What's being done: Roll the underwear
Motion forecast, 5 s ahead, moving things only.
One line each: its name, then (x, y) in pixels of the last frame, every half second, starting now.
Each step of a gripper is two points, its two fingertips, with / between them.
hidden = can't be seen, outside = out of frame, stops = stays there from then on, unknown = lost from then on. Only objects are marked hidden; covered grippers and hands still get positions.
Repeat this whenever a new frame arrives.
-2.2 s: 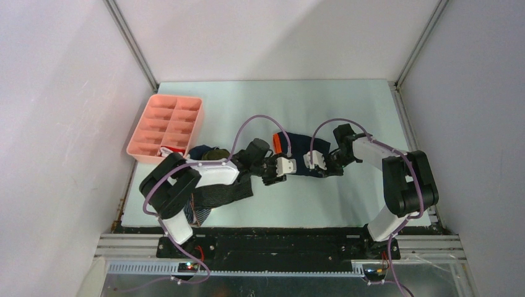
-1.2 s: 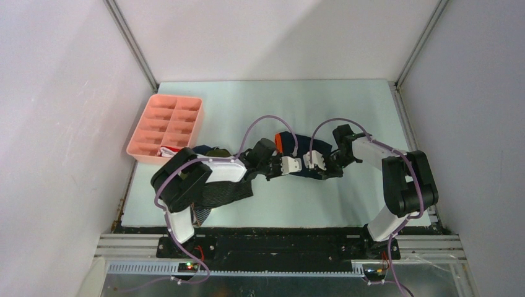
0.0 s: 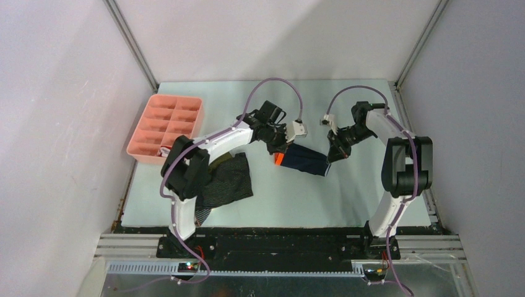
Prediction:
navy underwear with orange waistband: (303, 159) (303, 156) (303, 153) (303, 152) (303, 152) (302, 153) (290, 159) (281, 161) (275, 153) stops
robot's left gripper: (285, 152)/(285, 152) (290, 139)/(290, 139) (292, 133)/(292, 134) (276, 109)/(288, 119) (268, 143)/(281, 145) (270, 149)/(282, 149) (273, 146)/(284, 146) (264, 171)/(274, 168) (270, 178)/(278, 174) (270, 176)/(276, 173) (275, 171)/(275, 171)
robot's right gripper: (327, 162)/(327, 162) (328, 158)/(328, 158) (327, 157)/(327, 157) (332, 146)/(344, 143) (319, 144)/(331, 143) (319, 159)/(325, 159) (318, 166)/(318, 166) (295, 178)/(295, 178) (287, 170)/(287, 170) (286, 169)/(286, 169) (285, 166)/(288, 169)

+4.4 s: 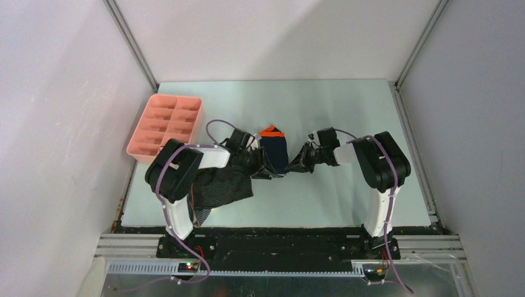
navy underwear with orange waistband: (274, 151) (274, 150) (276, 146) (276, 144) (276, 144) (276, 143) (272, 142) (278, 170) stops
robot's left gripper: (271, 177)/(276, 174) (274, 171)/(274, 171) (277, 162)/(277, 162) (278, 162)/(278, 162) (278, 161)/(278, 161) (276, 159)/(276, 159) (263, 156)/(272, 154) (245, 158)/(256, 160) (246, 163)/(256, 169) (264, 182)/(267, 196) (273, 188)/(272, 201)
robot's right gripper: (286, 169)/(286, 169) (286, 169)/(287, 169) (281, 166)/(292, 149) (283, 173)/(286, 158) (280, 172)/(282, 157) (279, 163)/(280, 159) (277, 155)/(277, 155) (285, 188)/(285, 188) (276, 178)/(276, 178) (280, 185)/(280, 185) (280, 186)/(280, 186)

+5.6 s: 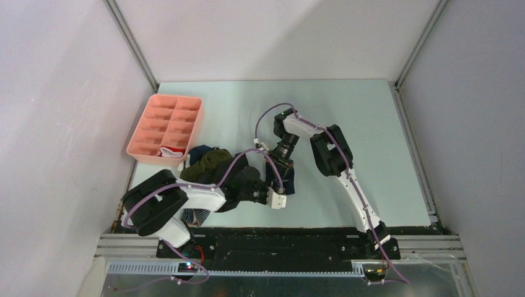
navy underwear with orange waistband: (280, 176) (281, 172) (282, 174) (278, 171) (277, 171) (277, 171) (277, 169) (277, 168) (277, 168) (278, 168) (284, 164)
robot's left gripper: (276, 190)/(276, 190) (280, 189)/(280, 189) (277, 187)/(277, 187) (274, 187)/(274, 187) (272, 186)/(272, 186) (270, 177)/(270, 177) (266, 171)/(269, 171) (273, 176)/(276, 189) (270, 172)/(272, 186) (271, 164)/(274, 183) (277, 173)/(277, 173)
robot's right gripper: (278, 185)/(281, 184) (304, 167)/(313, 153) (291, 184)/(290, 169) (283, 195)/(280, 182) (279, 187)/(279, 185) (277, 180)/(277, 180) (277, 176)/(277, 176) (276, 174)/(277, 174) (277, 172)/(277, 173) (277, 172)/(277, 173) (276, 165)/(280, 170)

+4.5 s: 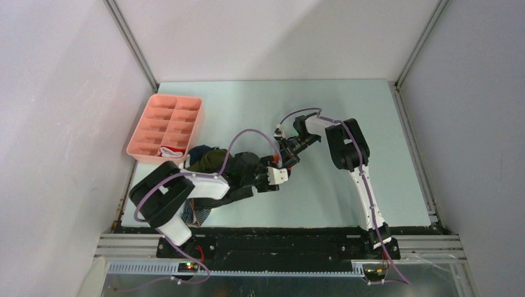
robot's left gripper: (272, 164)/(275, 181) (278, 173)/(278, 173) (285, 174)/(285, 174) (287, 179)/(287, 179) (286, 177)/(286, 177) (280, 174)/(281, 175) (254, 134)/(264, 133) (246, 134)/(257, 139) (280, 166)/(279, 181) (283, 165)/(282, 180) (278, 174)/(278, 190)
robot's right gripper: (277, 172)/(277, 173) (276, 161)/(281, 169) (307, 139)/(321, 130) (295, 179)/(298, 162) (284, 186)/(285, 170) (283, 174)/(283, 173) (281, 175)/(281, 173) (280, 173)/(281, 171) (282, 170)/(283, 170) (282, 172)/(283, 173) (281, 177)/(282, 178)

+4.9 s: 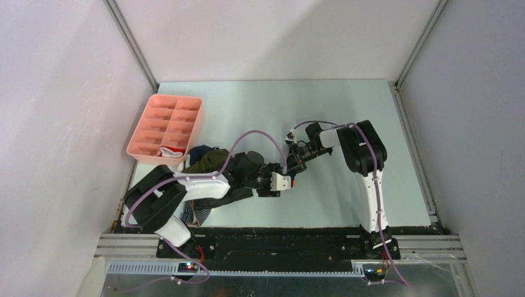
navy underwear with orange waistband: (284, 176) (284, 175) (286, 172) (295, 171) (298, 172) (295, 174) (288, 175) (286, 176) stops
robot's left gripper: (278, 174)/(279, 190) (280, 172)/(280, 188) (282, 172)/(283, 182) (288, 173)/(288, 177) (294, 172)/(294, 175) (291, 175)/(291, 178) (290, 176)/(290, 178) (288, 176)/(289, 178) (284, 175)/(285, 177) (284, 170)/(285, 185) (290, 176)/(290, 180)
robot's right gripper: (281, 176)/(282, 178) (281, 178)/(282, 179) (281, 178)/(282, 179) (284, 171)/(291, 176) (308, 158)/(319, 162) (314, 164)/(328, 149) (302, 202)/(306, 182) (292, 181)/(296, 164) (290, 177)/(290, 170) (290, 176)/(290, 175) (292, 177)/(292, 175)

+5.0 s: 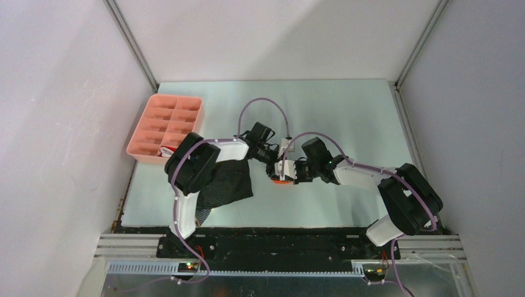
navy underwear with orange waistband: (283, 176) (284, 176) (258, 140) (205, 122) (174, 139) stops
robot's left gripper: (289, 174)/(289, 181) (289, 177)/(289, 178) (265, 140)/(266, 141) (195, 120)/(196, 122) (178, 137)/(179, 139) (180, 140)/(181, 142) (180, 139)/(181, 141) (176, 128)/(182, 138) (171, 127)/(178, 134) (166, 130)/(169, 133) (167, 136)/(170, 138)
robot's right gripper: (291, 177)/(291, 175) (302, 186)/(302, 168) (319, 168)/(332, 154) (313, 160)/(325, 150) (313, 161)/(324, 151) stops

